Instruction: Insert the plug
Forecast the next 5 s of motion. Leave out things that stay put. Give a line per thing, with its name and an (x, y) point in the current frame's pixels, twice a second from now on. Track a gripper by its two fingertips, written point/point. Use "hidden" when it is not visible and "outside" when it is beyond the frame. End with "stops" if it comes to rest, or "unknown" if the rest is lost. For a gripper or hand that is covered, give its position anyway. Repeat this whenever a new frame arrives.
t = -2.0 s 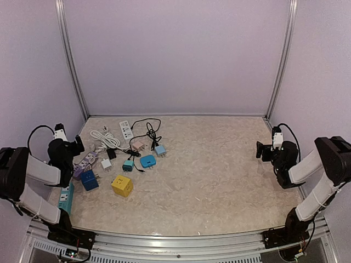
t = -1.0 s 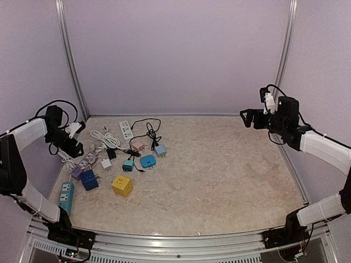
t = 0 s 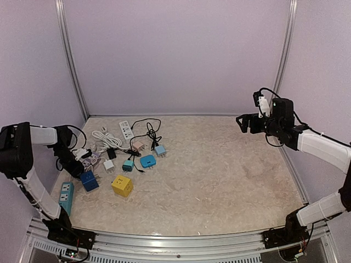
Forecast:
purple power strip: (86, 164) (68, 139) (84, 150) (96, 159) (103, 158) (106, 156) (107, 155) (120, 127) (170, 43) (186, 92) (197, 158)
white charger: (109, 165) (109, 166) (110, 167) (111, 166) (116, 166) hidden hidden (124, 166) stops
black power adapter: (111, 153) (109, 156) (108, 156) hidden hidden hidden hidden hidden (123, 153) stops
teal charger: (128, 165) (128, 165) (128, 165) hidden hidden hidden hidden hidden (135, 165) stops
robot's left gripper: (77, 173)/(83, 178) (62, 149)/(69, 154) (72, 133)/(78, 142) (82, 154)/(88, 162) (91, 153)/(97, 160) (94, 151)/(100, 156) (97, 151)/(103, 155) (71, 127)/(83, 132) (46, 124)/(63, 133) (49, 134)/(65, 144) (49, 136)/(66, 146)
robot's right gripper: (236, 119)/(254, 117) (235, 118)/(253, 116) (223, 111)/(240, 105) (187, 129)/(201, 117) (119, 163)/(124, 140) (105, 163)/(108, 144) (109, 158)/(110, 151) (108, 146)/(110, 140) (158, 47)/(164, 43) (226, 95)/(230, 91) (200, 162)/(201, 156)

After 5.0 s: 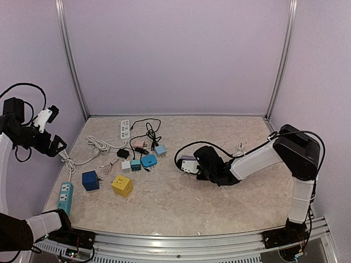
dark blue cube socket: (90, 181) (90, 181) (90, 181) (90, 181) (91, 181) (92, 166) (97, 107) (109, 84) (119, 75) (126, 80) (133, 89)
robot's left gripper: (49, 136)/(66, 146) (50, 136)/(66, 146) (63, 140)/(77, 154) (81, 166)/(88, 185) (89, 171)/(93, 186) (89, 160)/(94, 168) (89, 98)/(97, 97) (106, 78)/(112, 71) (114, 76)/(119, 69) (120, 78)/(125, 72) (103, 64)/(114, 62)
robot's right gripper: (199, 165)/(200, 159) (190, 182)/(191, 158) (191, 153)/(198, 138) (203, 143)/(218, 142) (203, 147)/(218, 145) (199, 147)/(214, 141) (152, 116)/(169, 101) (103, 97)/(127, 89) (106, 80)/(132, 75) (115, 80)/(132, 78) (127, 96)/(143, 90)

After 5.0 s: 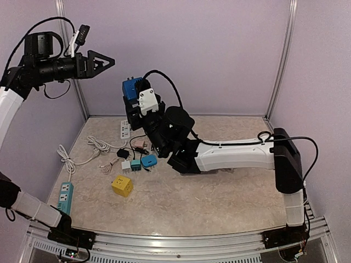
dark blue cube socket: (133, 89) (169, 93) (179, 138) (182, 134) (185, 130) (186, 128) (186, 130) (188, 133) (187, 133) (192, 122) (203, 139)
robot's left gripper: (103, 65)/(114, 62) (79, 75)/(88, 102) (97, 121)/(95, 156) (153, 116)/(152, 155) (179, 104)/(182, 141) (184, 118)/(184, 140) (181, 116)/(182, 137) (185, 124)/(185, 142) (184, 125)/(184, 143) (168, 100)/(175, 126) (87, 106)/(103, 122)
robot's right gripper: (127, 96)/(143, 90) (166, 104)/(171, 100) (182, 140)/(183, 137) (187, 133)/(191, 134) (187, 129)/(192, 130) (187, 129)/(191, 130) (214, 137)/(214, 115) (196, 138)/(198, 110) (191, 140)/(191, 126) (195, 121)/(201, 113) (197, 137)/(210, 136)

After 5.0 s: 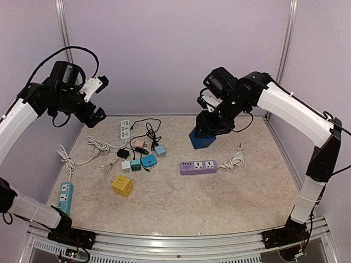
dark blue cube socket: (202, 138) (205, 148) (212, 152) (193, 158) (161, 145) (140, 141) (138, 138) (137, 138) (132, 128) (131, 126) (136, 124)
robot's left gripper: (89, 101)/(105, 118) (78, 148)/(92, 164) (78, 156)/(93, 170) (83, 140)/(96, 156) (121, 118)/(121, 149) (132, 126)/(129, 157) (133, 130)/(131, 152) (132, 131)/(130, 151) (127, 120)/(128, 139) (127, 117)/(129, 137) (123, 115)/(126, 140)
robot's right gripper: (197, 135)/(210, 134) (199, 147)/(212, 145) (206, 150)/(218, 149) (192, 159)/(200, 150) (155, 159)/(154, 141) (144, 153)/(144, 132) (140, 150)/(141, 130) (139, 151)/(140, 129) (141, 111)/(152, 110) (128, 124)/(136, 129) (126, 127)/(132, 131)

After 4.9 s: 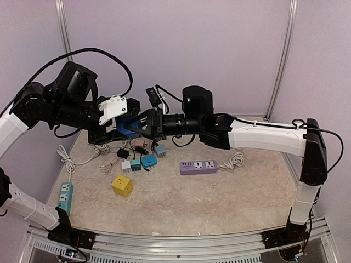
dark blue cube socket: (129, 126) (186, 111) (207, 146) (213, 160) (211, 159) (212, 158) (212, 159) (213, 159) (212, 160) stops
robot's left gripper: (124, 118)/(126, 138) (80, 121)/(92, 140) (68, 150)/(83, 161) (68, 149)/(84, 159) (69, 147)/(85, 157) (73, 147)/(91, 151) (59, 131)/(79, 133) (72, 143)/(90, 145) (71, 145)/(89, 147) (69, 141)/(88, 143) (69, 141)/(88, 143)
robot's right gripper: (126, 126)/(131, 131) (184, 114)/(191, 111) (212, 155)/(210, 144) (217, 166)/(213, 155) (214, 164)/(211, 153) (215, 164)/(212, 153) (215, 164)/(212, 154) (215, 165)/(212, 155) (214, 165)/(211, 155) stops

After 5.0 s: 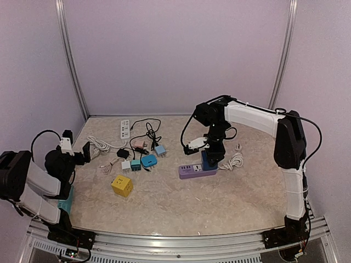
robot's left gripper: (69, 141)/(88, 143) (69, 141)/(88, 143) (69, 140)/(88, 142) (69, 137)/(87, 138) (70, 138)/(88, 139) (70, 138)/(88, 139) (68, 137)/(87, 137) (67, 80)/(91, 79) (92, 112)/(114, 118) (97, 157)/(118, 168) (107, 169)/(126, 180)
robot's right gripper: (211, 166)/(209, 155) (214, 171)/(211, 162) (214, 175)/(211, 164) (214, 175)/(212, 164) (214, 175)/(212, 164) (214, 174)/(211, 163) (210, 179)/(206, 160) (205, 167)/(202, 146) (173, 132)/(183, 114) (172, 177)/(179, 161) (191, 174)/(197, 158)

